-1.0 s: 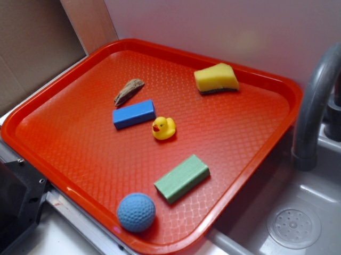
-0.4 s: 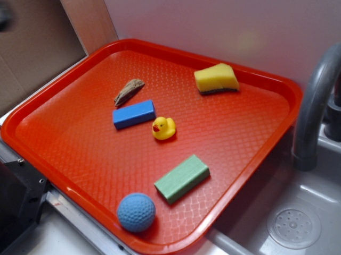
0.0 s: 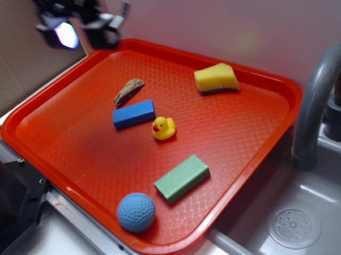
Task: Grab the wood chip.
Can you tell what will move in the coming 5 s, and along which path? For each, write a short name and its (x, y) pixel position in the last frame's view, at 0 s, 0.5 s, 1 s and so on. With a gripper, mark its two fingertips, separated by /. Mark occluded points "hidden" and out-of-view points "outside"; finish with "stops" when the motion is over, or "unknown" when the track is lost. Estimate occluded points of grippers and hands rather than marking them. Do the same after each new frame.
brown wood chip: (129, 91) (129, 91) (129, 91) (129, 92) (131, 93) (130, 93) (128, 94) (118, 97) stops
robot's right gripper: (74, 43)/(108, 43) (111, 71)/(142, 74) (122, 78)/(153, 81) (123, 80)/(154, 85) (136, 81)/(157, 86) (144, 81)/(152, 83) (140, 81)/(148, 83) (111, 55)/(124, 57) (74, 49)/(99, 54) (78, 74)/(99, 89) (103, 74)/(111, 101)

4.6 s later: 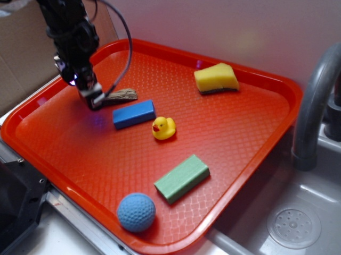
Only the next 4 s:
brown wood chip: (118, 97) (118, 98) (118, 99) (119, 99) (120, 97) (120, 96) (117, 97) (100, 96) (54, 59)
blue rectangular block: (134, 114) (136, 115) (139, 115) (146, 114) (151, 113) (155, 111) stops
robot's right gripper: (81, 76)/(100, 94) (107, 76)/(114, 102) (115, 82)/(119, 108) (122, 85)/(127, 110) (128, 88)/(134, 105) (129, 88)/(134, 101) (126, 89)/(132, 101) (102, 92)/(115, 101) (61, 41)/(76, 45)

